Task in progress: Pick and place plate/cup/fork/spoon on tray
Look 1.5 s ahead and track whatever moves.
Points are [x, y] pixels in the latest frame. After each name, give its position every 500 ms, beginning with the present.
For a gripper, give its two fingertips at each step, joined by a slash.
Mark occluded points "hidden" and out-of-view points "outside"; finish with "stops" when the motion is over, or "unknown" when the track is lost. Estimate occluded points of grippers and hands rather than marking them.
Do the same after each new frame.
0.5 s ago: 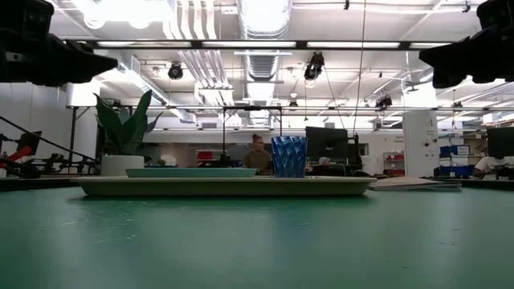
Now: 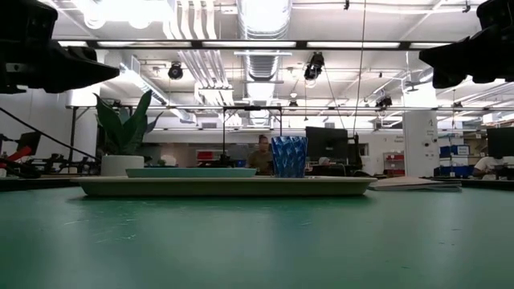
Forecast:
robot's left gripper: [115, 76]/[115, 76] [115, 86]/[115, 86] [115, 95]/[115, 96] [115, 103]/[115, 103]

